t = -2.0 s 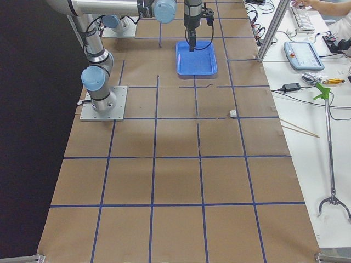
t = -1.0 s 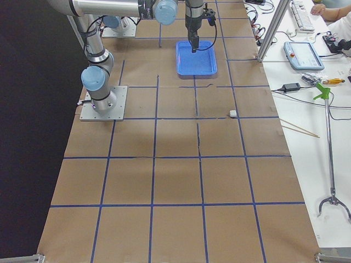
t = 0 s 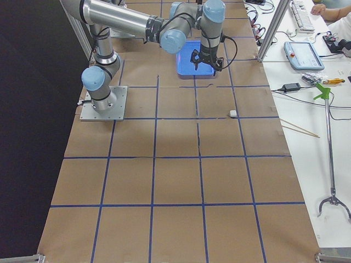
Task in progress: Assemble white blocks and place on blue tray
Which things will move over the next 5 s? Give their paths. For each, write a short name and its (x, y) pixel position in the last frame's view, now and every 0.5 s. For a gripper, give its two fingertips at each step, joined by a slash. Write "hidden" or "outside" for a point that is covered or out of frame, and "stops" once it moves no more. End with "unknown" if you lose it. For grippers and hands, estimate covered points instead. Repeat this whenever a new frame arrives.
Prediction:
white block: hidden hidden (199, 24) (200, 24) (200, 23) (200, 29) (198, 40) (196, 50) (193, 53) (192, 56) (192, 56)
robot's left gripper: (197, 5)/(199, 11) (201, 15)/(200, 22) (200, 19)/(199, 25) (199, 21)/(198, 26) (200, 21)/(199, 23) (206, 27)/(203, 29) (204, 42)/(200, 43) (197, 52)/(192, 52) (195, 55)/(190, 55) (197, 55)/(188, 55) (197, 43)/(185, 43)
robot's right gripper: (200, 71)/(217, 75) (230, 85)/(249, 83) (238, 99)/(254, 95) (236, 108)/(252, 105) (235, 111)/(250, 109) (230, 113)/(245, 112) (227, 112)/(241, 112) (226, 112)/(239, 112) (227, 111)/(235, 111) (229, 112)/(235, 111) (232, 107)/(237, 107)

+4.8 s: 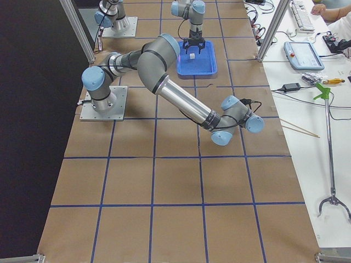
robot's left gripper: (198, 49)/(186, 49) (194, 26)/(181, 25) (187, 7)/(174, 7) outside/(177, 5) outside outside outside stops
robot's right gripper: (231, 110)/(237, 109) (227, 97)/(233, 96) (217, 74)/(223, 74) (207, 60)/(212, 60) (197, 56)/(202, 56) (192, 58)/(196, 59) stops

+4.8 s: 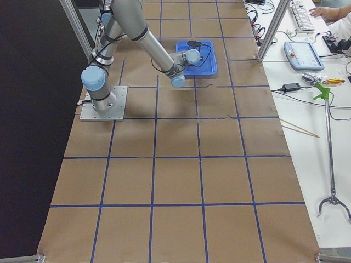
robot's right gripper: (189, 57)/(194, 57) (189, 57)/(194, 57) (189, 57)/(193, 58) (189, 57)/(193, 58) (188, 57)/(194, 58) (188, 57)/(194, 58) (190, 55)/(202, 57) (197, 53)/(209, 59) (202, 48)/(211, 58) (202, 42)/(204, 53) (194, 36)/(194, 47)

